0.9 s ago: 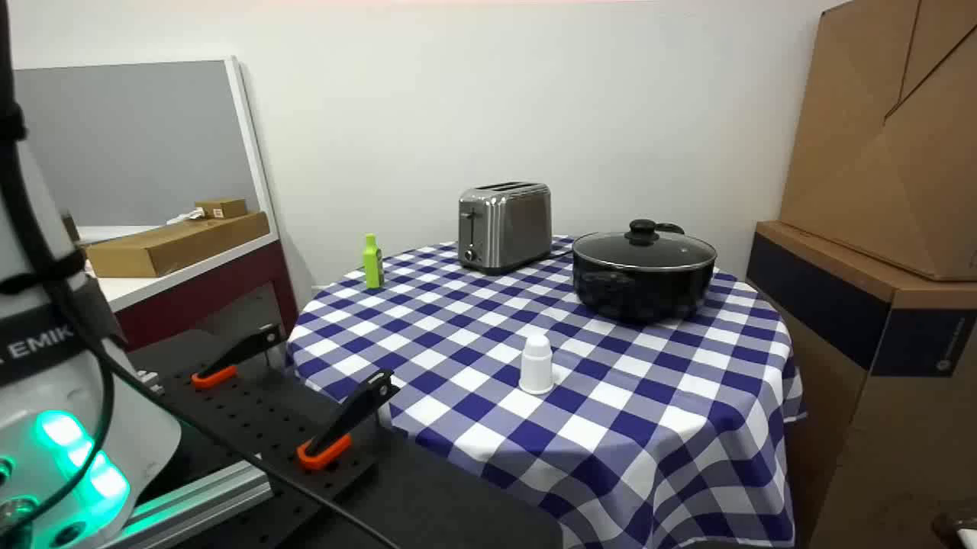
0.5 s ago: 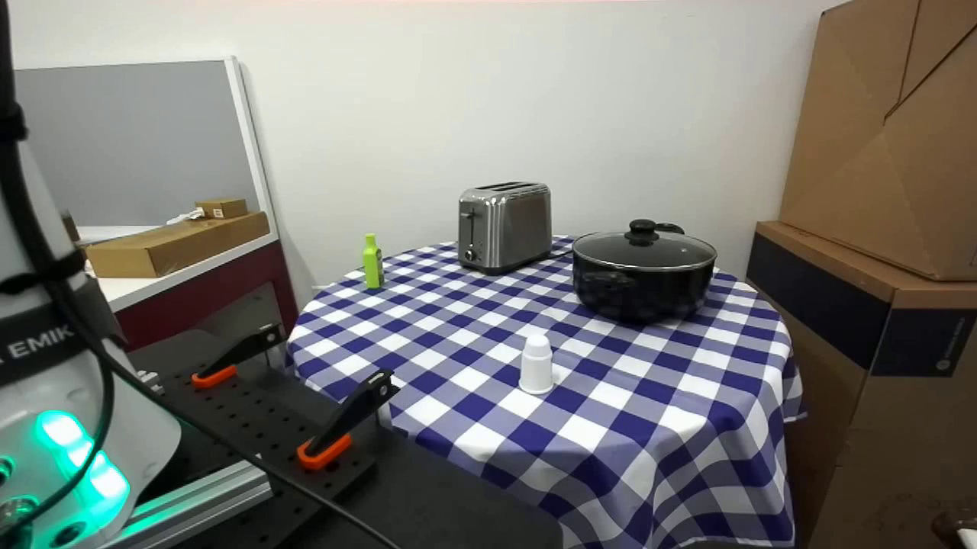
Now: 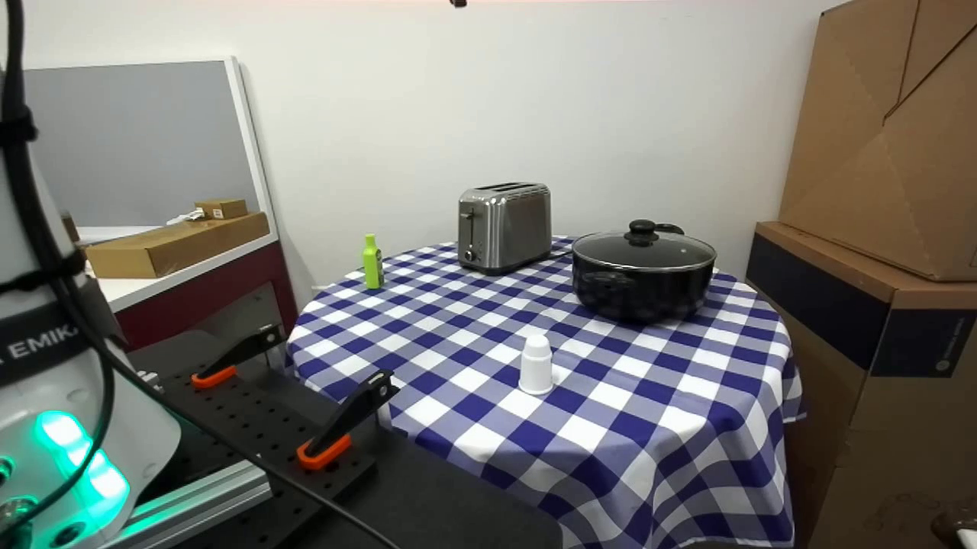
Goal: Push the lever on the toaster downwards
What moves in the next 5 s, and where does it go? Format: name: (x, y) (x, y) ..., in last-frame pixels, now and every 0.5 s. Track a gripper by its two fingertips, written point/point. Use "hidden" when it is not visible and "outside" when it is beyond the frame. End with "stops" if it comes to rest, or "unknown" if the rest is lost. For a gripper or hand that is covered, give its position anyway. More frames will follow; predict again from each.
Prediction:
gripper: outside/(467, 8) (483, 69)/(460, 78) (488, 121)/(488, 121) (481, 153)/(480, 154) (479, 164)/(478, 165) (472, 175)/(472, 175) (476, 187)/(475, 187) (474, 190)/(474, 190) (474, 197)/(473, 198) (471, 201)/(471, 201) (469, 207)/(469, 208)

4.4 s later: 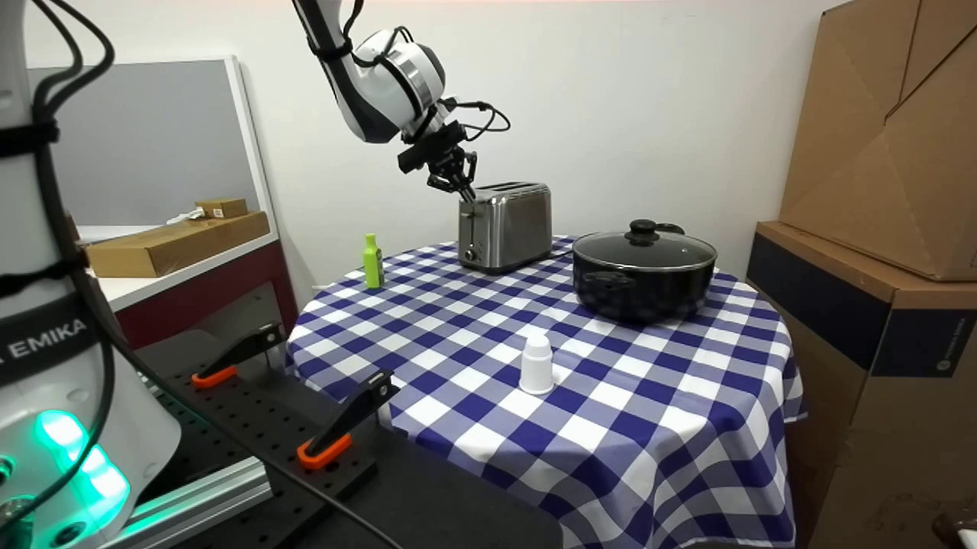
black toaster lever: (467, 215) (467, 215) (467, 215) (467, 215) (467, 215) (467, 224) (468, 233) (469, 242) stops
gripper: (472, 200)/(471, 200) (470, 207)/(470, 207) (469, 205)/(468, 205) (468, 205)/(468, 205) (472, 208)/(471, 208) (471, 218)/(471, 218) (464, 237)/(464, 237) (461, 239)/(461, 239) (449, 250)/(448, 250) (444, 239)/(443, 239) (437, 218)/(437, 218)

